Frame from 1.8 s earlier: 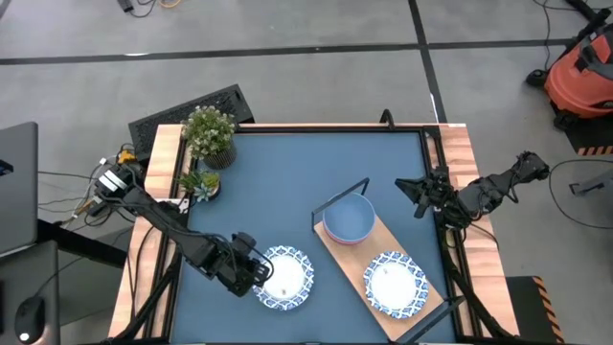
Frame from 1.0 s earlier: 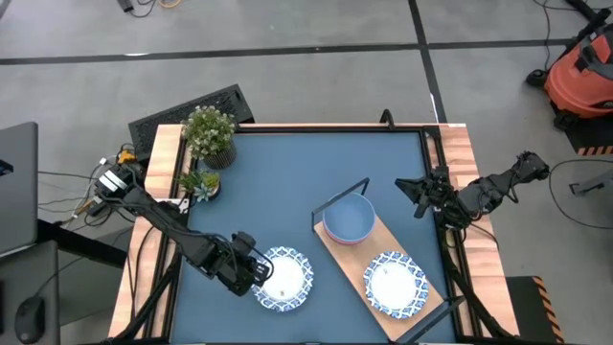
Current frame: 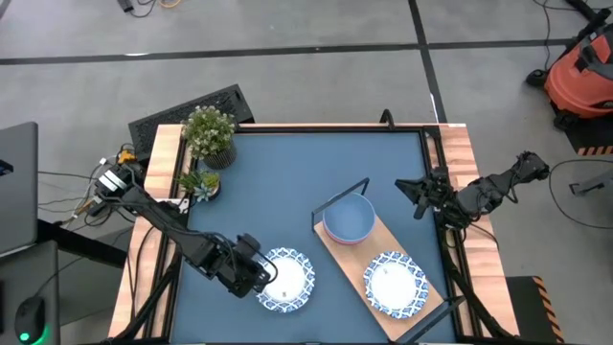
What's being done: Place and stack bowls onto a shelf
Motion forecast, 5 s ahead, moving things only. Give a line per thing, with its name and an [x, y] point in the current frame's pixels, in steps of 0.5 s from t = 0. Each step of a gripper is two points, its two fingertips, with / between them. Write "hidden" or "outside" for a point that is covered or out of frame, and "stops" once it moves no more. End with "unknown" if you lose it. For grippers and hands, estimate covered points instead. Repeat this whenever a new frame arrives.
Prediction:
blue-and-white patterned plate: [284, 280] [284, 280] [284, 280] [284, 280] [284, 280] [284, 280] [284, 281] [283, 275] [287, 262] [301, 250] [330, 239]
robot's left gripper: [257, 265]/[265, 272] [255, 270]/[264, 276] [253, 272]/[262, 277] [256, 270]/[264, 275] [257, 267]/[262, 271] [257, 272]/[262, 275] [259, 272]/[259, 272] [258, 264]/[258, 264] [259, 257]/[259, 257] [279, 252]/[279, 252] [295, 232]/[295, 232]

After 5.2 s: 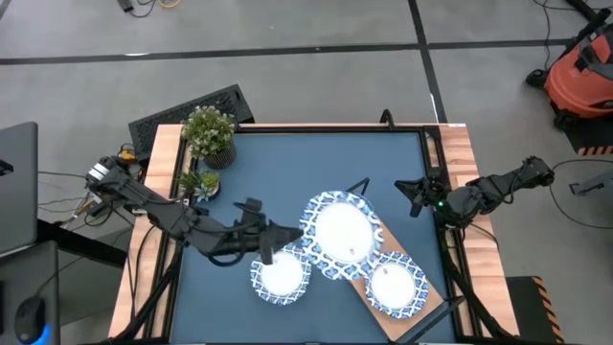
blue-and-white patterned plate: [341, 235] [378, 251] [392, 265] [386, 266] [383, 268] [382, 270] [381, 271] [379, 272] [378, 274] [384, 273] [388, 272]
robot's left gripper: [304, 231]/[304, 231] [339, 241]/[339, 241] [356, 256]/[356, 256] [351, 257]/[351, 257] [351, 256]/[351, 256] [351, 256]/[351, 256] [350, 264]/[350, 264] [350, 263]/[350, 263] [348, 266]/[348, 266] [353, 271]/[353, 271] [360, 266]/[360, 267]

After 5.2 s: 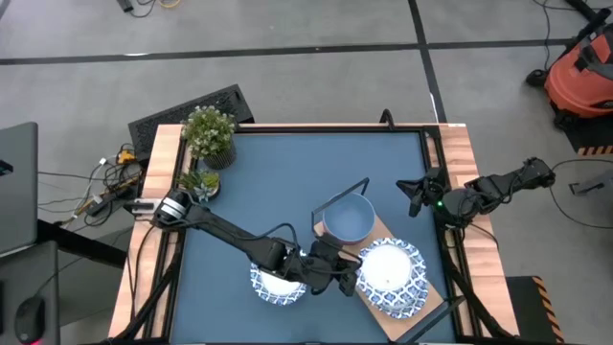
blue-and-white patterned plate: [389, 271] [390, 276] [392, 282] [393, 286] stops
robot's left gripper: [360, 265]/[360, 265] [364, 270]/[364, 270] [364, 271]/[364, 271] [365, 274]/[365, 274] [366, 277]/[366, 277] [366, 274]/[369, 276] [367, 276]/[371, 281] [369, 301]/[369, 302] [372, 296]/[372, 296] [371, 282]/[371, 282] [375, 279]/[375, 279]

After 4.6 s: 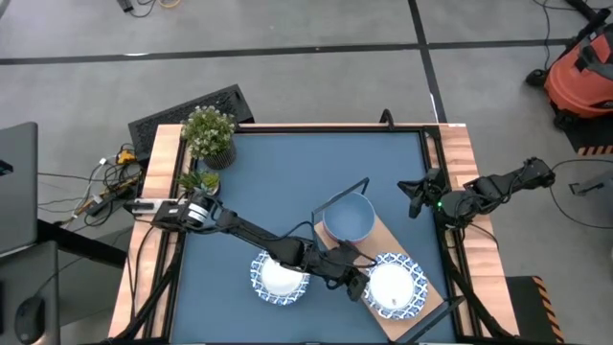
blue-and-white patterned plate: [281, 274] [281, 274] [281, 274] [281, 274] [281, 274] [281, 274] [280, 274] [278, 274] [278, 271] [308, 260] [362, 258]
robot's left gripper: [370, 279]/[370, 279] [375, 279]/[375, 279] [328, 297]/[328, 297] [290, 305]/[293, 315] [277, 295]/[279, 307] [273, 297]/[274, 309] [274, 301]/[275, 308] [279, 301]/[279, 302] [283, 302]/[283, 302] [299, 291]/[299, 291] [347, 282]/[347, 282]
robot's right gripper: [398, 184]/[399, 183] [394, 195]/[395, 193] [393, 209]/[393, 207] [393, 206]/[393, 204] stops

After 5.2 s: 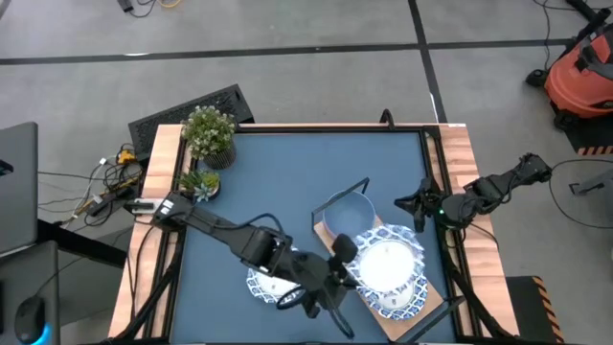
blue-and-white patterned plate: [385, 262] [392, 275] [392, 276] [390, 277] [390, 286] [393, 285] [393, 285] [397, 285] stops
robot's left gripper: [359, 285]/[359, 285] [363, 296]/[363, 296] [366, 294]/[366, 294] [368, 285]/[368, 286] [376, 284]/[370, 289] [381, 282]/[378, 289] [393, 306]/[393, 306] [395, 290]/[395, 290] [390, 287]/[390, 287] [347, 274]/[347, 275] [287, 294]/[289, 303]

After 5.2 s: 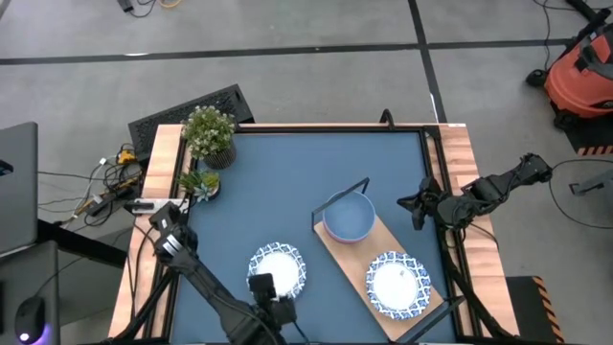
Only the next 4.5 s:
blue-and-white patterned plate: [277, 273] [277, 273] [277, 272] [278, 270] [279, 268] [309, 256] [347, 241] [369, 255] [392, 269] [398, 273]
robot's left gripper: [275, 296]/[277, 310] [268, 301]/[268, 316] [269, 295]/[269, 311] [269, 295]/[267, 311] [269, 289]/[268, 296] [296, 295]/[296, 295] [341, 269]/[341, 269] [373, 274]/[373, 274] [378, 289]/[378, 289] [378, 289]/[378, 289]

